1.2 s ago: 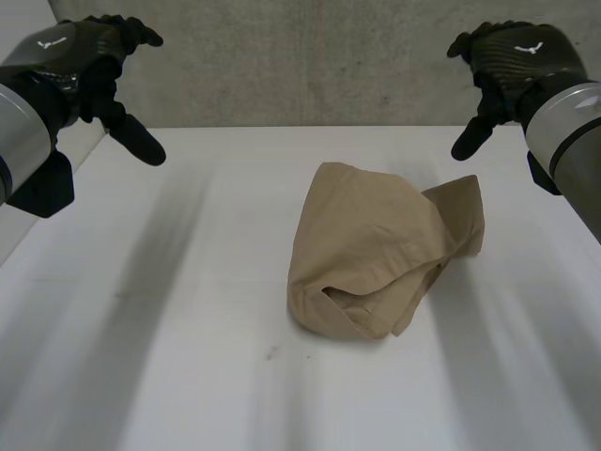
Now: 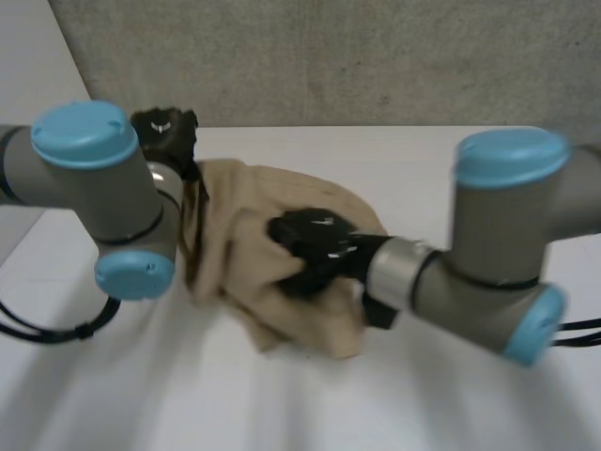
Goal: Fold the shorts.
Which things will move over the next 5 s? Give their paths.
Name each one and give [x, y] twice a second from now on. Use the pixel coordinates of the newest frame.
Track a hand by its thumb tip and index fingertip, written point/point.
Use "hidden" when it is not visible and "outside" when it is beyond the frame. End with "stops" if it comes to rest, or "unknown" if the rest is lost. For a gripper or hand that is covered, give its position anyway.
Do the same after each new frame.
tan shorts: [282, 250] [251, 259] [221, 268] [191, 277] [280, 256] [336, 244] [328, 234] [315, 218] [309, 147] [303, 99] [293, 193]
left black-gloved robot hand: [196, 177]/[193, 162] [172, 218]/[172, 182] [148, 260]/[151, 202] [124, 302]/[131, 222] [139, 309]/[151, 223] [193, 332]/[208, 248] [210, 298]/[221, 236] [194, 227]/[197, 198] [173, 107]/[175, 95] [164, 33]/[168, 29] [208, 200]/[219, 171]
right black-gloved robot hand: [280, 287]/[273, 233] [286, 288]/[280, 246] [292, 290]/[287, 259] [298, 291]/[294, 272] [370, 184]/[361, 133] [409, 257]/[389, 188] [416, 286]/[392, 232] [421, 230]/[402, 199] [436, 109]/[423, 96] [440, 35]/[431, 30] [396, 209]/[377, 178]

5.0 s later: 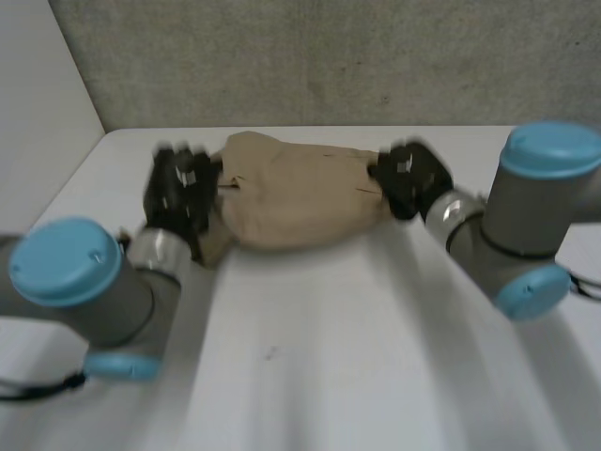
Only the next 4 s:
tan shorts: [293, 193] [301, 224] [302, 230] [302, 230] [302, 229] [302, 226] [302, 230] [307, 243] [317, 247]
left black-gloved robot hand: [208, 200]/[219, 171] [197, 296]/[210, 222] [166, 310]/[172, 249] [173, 309]/[178, 260] [181, 295]/[187, 261] [184, 278]/[188, 256] [173, 265]/[183, 241] [180, 240]/[196, 215] [246, 189]/[255, 175]
right black-gloved robot hand: [396, 209]/[377, 178] [436, 288]/[414, 254] [427, 311]/[403, 259] [400, 318]/[375, 261] [394, 316]/[371, 265] [391, 298]/[374, 261] [405, 283]/[389, 261] [433, 280]/[408, 257] [434, 245]/[414, 219]

